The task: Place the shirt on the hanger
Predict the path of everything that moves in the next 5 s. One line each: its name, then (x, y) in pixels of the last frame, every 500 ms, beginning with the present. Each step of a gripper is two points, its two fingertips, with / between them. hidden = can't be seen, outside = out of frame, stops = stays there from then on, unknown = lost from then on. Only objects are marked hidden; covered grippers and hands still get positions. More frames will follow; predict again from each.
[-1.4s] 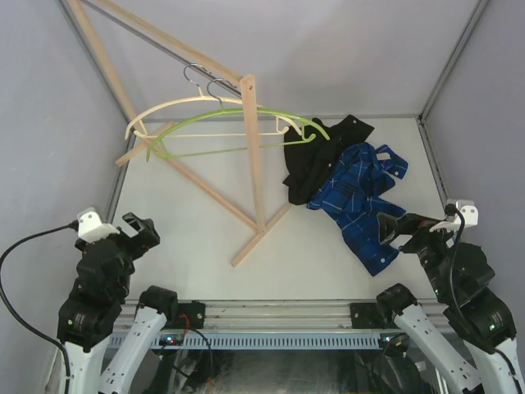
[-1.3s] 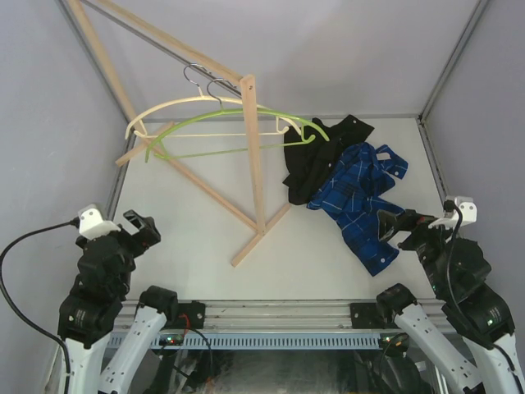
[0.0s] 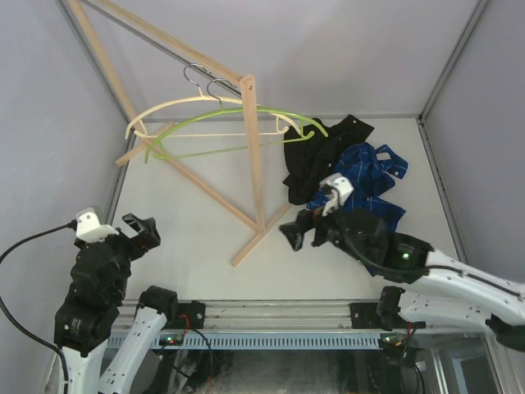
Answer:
wooden clothes rack: (190, 123) (192, 114) (195, 106) (197, 97) stops
cream plastic hanger: (211, 116) (223, 95) (236, 75) (248, 54) (250, 60) (253, 67) (259, 70) (268, 68) (265, 65) (263, 63) (267, 62)
green plastic hanger: (234, 130) (249, 105) (264, 80) (279, 55) (282, 58) (283, 65) (286, 69) stops
black button-up shirt: (322, 157) (335, 147) (349, 138) (362, 128) (364, 129) (365, 130) (365, 130) (366, 132) (370, 145) (366, 162) (302, 204)
blue plaid shirt: (363, 201) (355, 195) (347, 189) (340, 182) (339, 182) (338, 182) (338, 182) (340, 185) (354, 206) (364, 226) (339, 244)
robot's right gripper: (282, 226)/(309, 212) (242, 211)/(269, 199) (269, 170)/(295, 166) (293, 125)/(316, 127) (314, 145)/(340, 148) (343, 131)/(366, 147) (332, 127)/(352, 144) (334, 142)/(347, 152) (366, 152)/(367, 153) (391, 167)/(392, 168) (324, 189)/(325, 188)

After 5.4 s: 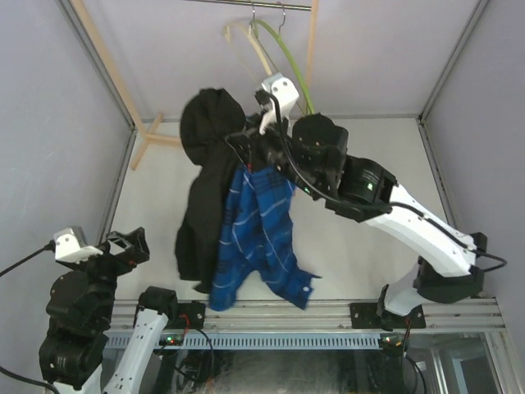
cream plastic hanger: (266, 63) (257, 70) (258, 71) (249, 70) (247, 67) (248, 64) (245, 63) stops
green plastic hanger: (289, 67) (283, 70) (285, 72) (281, 72) (280, 70) (280, 68) (272, 66) (275, 62) stops
black button-up shirt: (210, 189) (203, 231) (201, 238) (201, 238) (190, 234) (177, 228) (190, 232) (197, 243) (198, 247) (226, 229) (334, 195)
blue plaid shirt: (256, 233) (242, 241) (240, 243) stops
robot's left gripper: (110, 240)/(141, 227) (103, 241)/(134, 228) (157, 222)/(184, 212) (216, 218)/(244, 219) (242, 227)/(248, 228) (189, 191)/(189, 191) (184, 178)/(184, 178) (205, 190)/(205, 190) (201, 195)/(202, 195) (170, 198)/(192, 207) (172, 206)/(200, 208)
robot's right gripper: (231, 136)/(233, 135) (226, 179)/(248, 164) (274, 215)/(300, 207) (290, 227)/(315, 224) (293, 231)/(317, 229) (293, 230)/(317, 227) (252, 235)/(271, 214) (192, 216)/(211, 190) (191, 205)/(196, 200) (224, 197)/(226, 196) (373, 151)/(375, 150)

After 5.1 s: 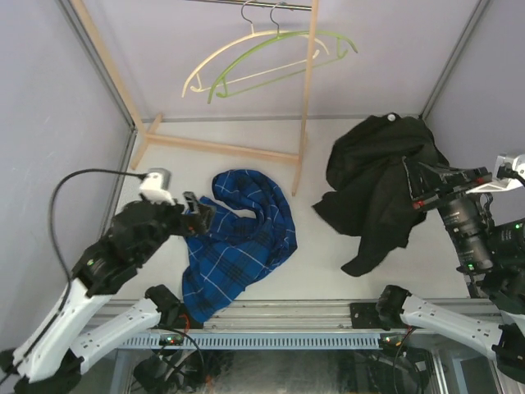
black button-up shirt: (380, 186) (374, 233) (368, 240) (366, 243) (365, 245) (364, 245) (363, 245) (355, 234) (342, 213) (321, 215) (297, 247)
blue plaid shirt: (236, 243) (236, 243) (236, 243) (232, 243) (205, 243) (172, 245) (164, 244) (166, 241) (164, 239) (161, 238) (159, 236)
robot's left gripper: (187, 206)/(215, 208) (235, 215)/(263, 220) (258, 226)/(285, 229) (266, 231)/(280, 232) (221, 226)/(221, 226) (150, 207)/(150, 207) (122, 197)/(122, 197) (124, 213)/(134, 191) (129, 209)/(147, 186) (144, 206)/(165, 190) (168, 212)/(190, 201)
robot's right gripper: (404, 154)/(407, 154) (394, 191)/(395, 191) (382, 200)/(384, 200) (377, 204)/(378, 204) (375, 204)/(377, 205) (372, 205)/(374, 205) (371, 206)/(372, 206) (370, 206)/(371, 206) (373, 178)/(375, 178) (314, 184)/(317, 183) (282, 247)/(302, 234)

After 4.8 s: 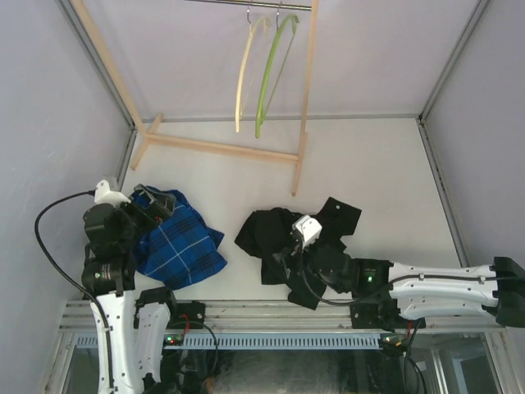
cream plastic hanger: (249, 69) (252, 70) (256, 72) (257, 72) (259, 71) (262, 70) (263, 69) (265, 67) (265, 65) stops
green plastic hanger: (275, 70) (277, 72) (281, 72) (282, 72) (284, 70) (287, 69) (288, 69) stops
black button-up shirt: (297, 247) (297, 247) (297, 247) (297, 248) (294, 231) (291, 219) (298, 238) (305, 259) (305, 259) (306, 259) (307, 254)
robot's left gripper: (152, 210)/(173, 196) (197, 219)/(219, 211) (228, 204)/(251, 197) (258, 216)/(278, 213) (267, 206)/(267, 206) (262, 156)/(262, 156) (271, 251)/(278, 256) (243, 248)/(265, 256) (225, 243)/(248, 236) (244, 248)/(259, 244) (264, 219)/(264, 219)
robot's right gripper: (276, 252)/(295, 236) (312, 224)/(333, 221) (305, 209)/(327, 210) (297, 220)/(317, 221) (302, 211)/(303, 211) (310, 166)/(311, 165) (300, 248)/(313, 241) (323, 243)/(347, 242) (298, 222)/(321, 220) (278, 239)/(291, 235) (286, 216)/(287, 216)

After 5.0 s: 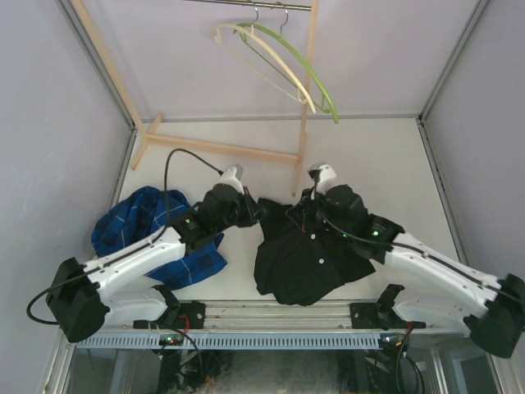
cream plastic hanger: (266, 62) (264, 62) (265, 63) (265, 64) (265, 65) (265, 66) (265, 67) (261, 69) (262, 70) (259, 71) (259, 71)
black button-up shirt: (307, 254) (299, 186) (300, 207) (301, 229) (302, 243) (302, 243) (302, 243) (299, 242) (294, 239) stops
robot's left gripper: (265, 212)/(265, 212) (251, 123)/(251, 123) (273, 198)/(273, 198) (274, 248)/(274, 248) (248, 260)/(255, 263) (230, 260)/(243, 260) (241, 247)/(262, 245) (240, 247)/(243, 247) (220, 208)/(220, 208) (218, 238)/(227, 237) (215, 246)/(233, 244)
robot's right gripper: (288, 212)/(289, 212) (302, 145)/(303, 144) (288, 222)/(289, 221) (288, 258)/(305, 246) (322, 238)/(341, 238) (313, 231)/(331, 230) (312, 233)/(331, 231) (312, 233)/(330, 231) (303, 219)/(322, 212) (293, 215)/(311, 205) (288, 224)/(306, 213)

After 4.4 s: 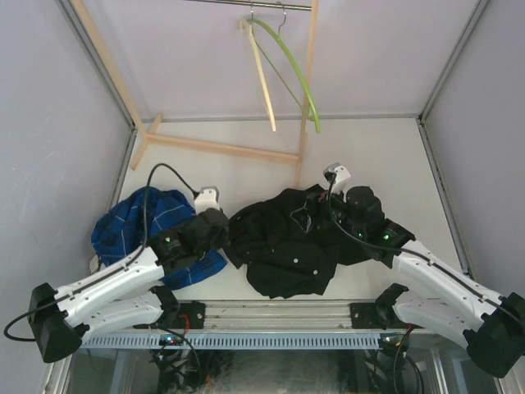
black button-up shirt: (294, 242) (294, 243) (294, 243) (294, 244) (297, 244) (301, 244) (303, 244) (295, 230) (276, 191) (271, 191) (280, 242)
robot's left gripper: (221, 230)/(227, 230) (214, 246)/(233, 244) (219, 242)/(236, 240) (217, 245)/(232, 243) (214, 246)/(233, 243) (226, 235)/(246, 234) (248, 241)/(260, 242) (250, 211)/(250, 211) (205, 106)/(205, 106) (217, 125)/(217, 125) (255, 235)/(255, 235)
robot's right gripper: (293, 213)/(311, 203) (288, 223)/(306, 213) (278, 223)/(294, 212) (262, 218)/(275, 208) (266, 218)/(267, 217) (294, 212)/(295, 211) (318, 216)/(319, 216) (319, 202)/(320, 202) (315, 119)/(316, 118) (320, 126)/(322, 125) (298, 237)/(312, 229)

